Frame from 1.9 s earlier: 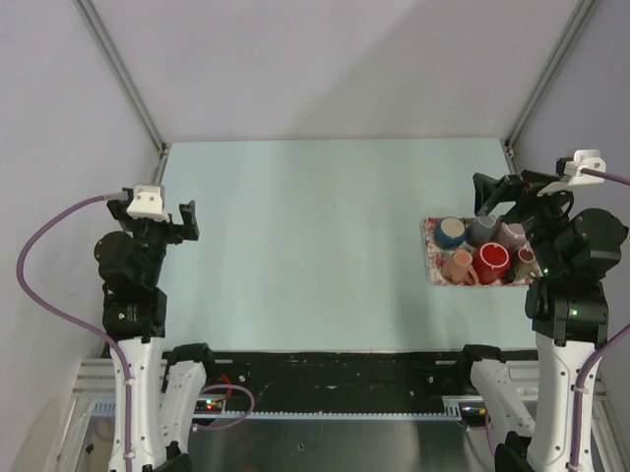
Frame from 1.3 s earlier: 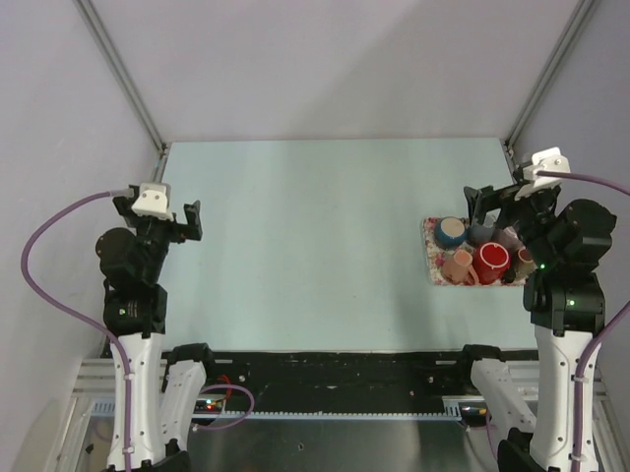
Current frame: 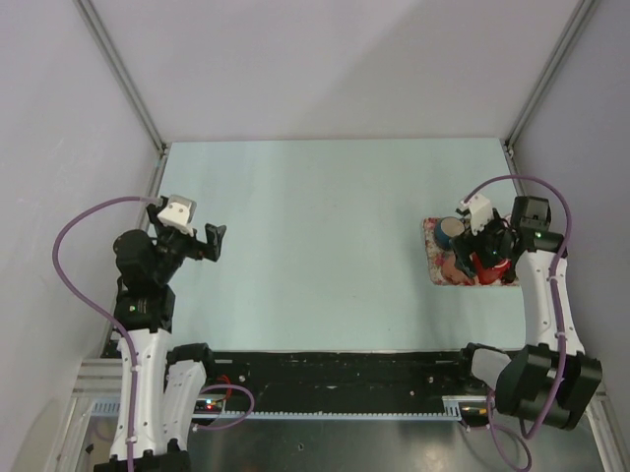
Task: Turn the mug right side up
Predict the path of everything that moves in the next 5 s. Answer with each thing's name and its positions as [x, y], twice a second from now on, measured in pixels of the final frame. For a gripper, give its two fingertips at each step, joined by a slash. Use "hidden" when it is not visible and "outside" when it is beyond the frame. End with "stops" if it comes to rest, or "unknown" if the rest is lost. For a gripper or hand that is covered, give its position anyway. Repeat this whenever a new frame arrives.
salmon pink mug: [456, 267] [456, 267] [455, 267] [454, 267] [450, 267] [448, 266] [447, 262] [447, 260] [447, 257] [444, 234] [432, 196]
robot's left gripper: [188, 212]/[223, 225] [192, 214]/[226, 227] [192, 215]/[227, 228] [193, 215]/[227, 228] [194, 215]/[228, 228] [194, 215]/[228, 228] [194, 215]/[228, 229] [194, 215]/[228, 229] [195, 215]/[228, 229] [199, 216]/[232, 230] [225, 195]/[256, 216]
robot's right gripper: [456, 265]/[480, 246] [458, 269]/[479, 249] [459, 275]/[476, 255] [457, 283]/[472, 265] [457, 279]/[466, 269] [456, 274]/[463, 268] [456, 270]/[464, 263] [457, 269]/[459, 267] [458, 268]/[461, 265] [456, 250]/[459, 247] [443, 213]/[447, 210]

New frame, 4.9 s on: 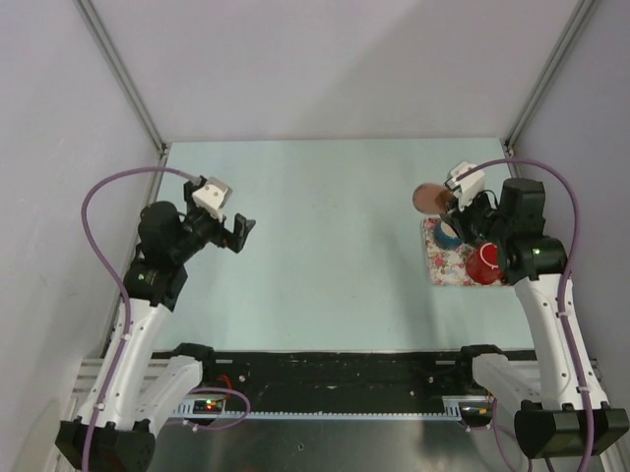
salmon pink mug: [433, 200] [424, 164] [430, 137] [431, 148] [429, 156] [417, 161] [407, 166] [406, 168] stops
robot's left gripper: [223, 199]/[254, 220] [275, 166]/[301, 196] [335, 178]/[351, 208] [362, 196]/[367, 219] [375, 205]/[376, 225] [389, 202]/[392, 216] [396, 195]/[396, 207] [398, 196]/[399, 202] [398, 196]/[399, 197] [398, 195]/[398, 196] [397, 201]/[397, 201]
robot's right gripper: [444, 215]/[447, 213] [430, 184]/[433, 182] [429, 160]/[431, 158] [426, 171]/[427, 170] [426, 177]/[427, 176] [413, 182]/[413, 180] [402, 191]/[402, 189] [400, 190]/[400, 189] [399, 190]/[400, 188] [400, 190]/[400, 188] [397, 200]/[400, 187]

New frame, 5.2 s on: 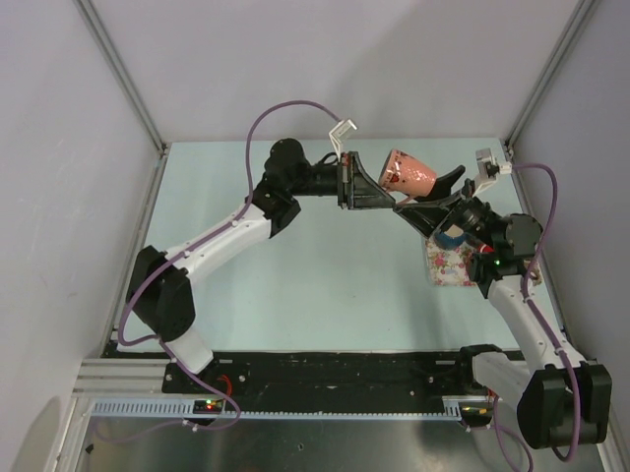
salmon pink mug: [408, 175] [387, 163] [370, 166] [351, 164] [332, 162] [313, 159] [307, 169] [306, 173] stops
robot's left gripper: [395, 202]/[395, 202] [379, 189]/[380, 189] [360, 189]/[362, 189] [333, 177]/[335, 178] [316, 172]/[318, 172] [305, 175]/[308, 176] [297, 185]/[300, 185] [298, 187]/[300, 187] [300, 188]/[302, 189] stops
robot's right gripper: [395, 205]/[401, 186] [393, 215]/[405, 192] [401, 242]/[419, 215] [414, 255]/[438, 229] [421, 257]/[448, 232] [426, 256]/[454, 233] stops

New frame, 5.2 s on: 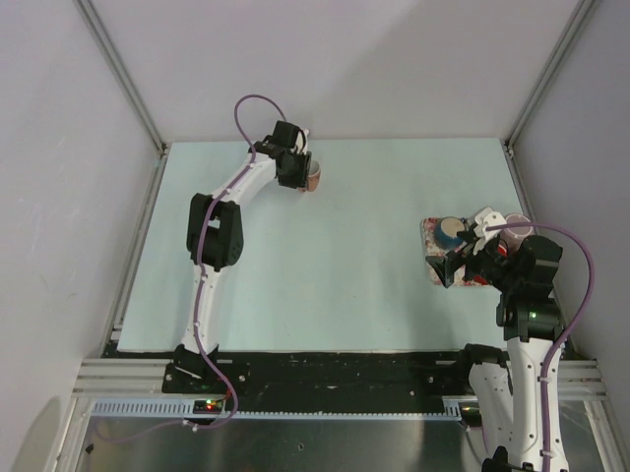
robot's left gripper: [298, 187]/[307, 188] [292, 186]/[314, 188] [293, 186]/[319, 188] [281, 172]/[309, 178] [233, 178]/[265, 188] [224, 206]/[254, 220] [226, 219]/[255, 238] [233, 227]/[259, 247] [237, 228]/[262, 248] [242, 232]/[266, 253] [243, 236]/[266, 257]
robot's right gripper: [427, 256]/[455, 233] [427, 256]/[455, 233] [425, 257]/[453, 233] [422, 259]/[449, 234] [417, 261]/[443, 235] [420, 255]/[448, 231] [436, 241]/[468, 223] [448, 237]/[482, 223] [481, 265]/[514, 255] [487, 286]/[517, 274] [486, 284]/[513, 272]

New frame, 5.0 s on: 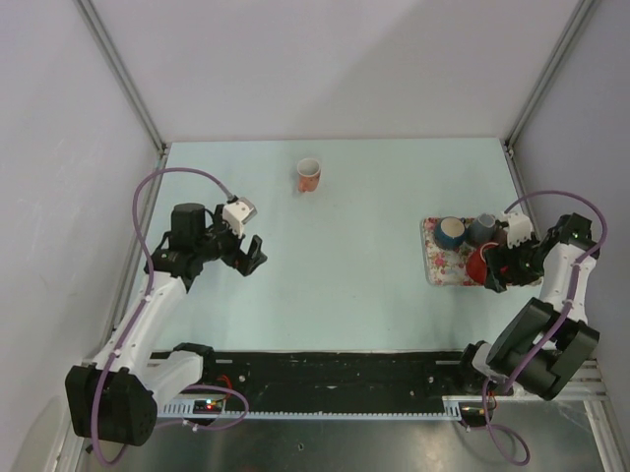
red mug: [486, 264] [484, 262] [478, 259] stops
robot's right gripper: [486, 284]/[513, 272] [483, 280]/[509, 266] [473, 282]/[496, 265] [466, 286]/[487, 267] [477, 285]/[498, 266] [482, 283]/[503, 265] [482, 283]/[502, 266] [476, 290]/[492, 273] [478, 284]/[496, 265] [483, 278]/[503, 258] [487, 269]/[505, 249]

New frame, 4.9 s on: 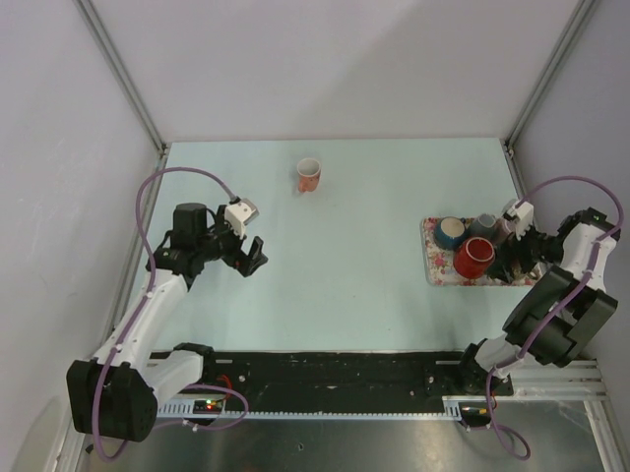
red mug: [474, 258] [474, 258] [472, 258] [469, 259] [469, 259] [469, 259] [465, 257] [462, 254] [459, 253] [458, 250] [451, 231]
robot's right gripper: [485, 270]/[504, 249] [487, 273]/[504, 255] [479, 276]/[493, 259] [475, 275]/[489, 259] [482, 275]/[497, 260] [480, 273]/[493, 257] [478, 271]/[487, 259] [478, 265]/[481, 262] [473, 268]/[475, 266] [475, 264]/[477, 262] [461, 243]/[463, 241]

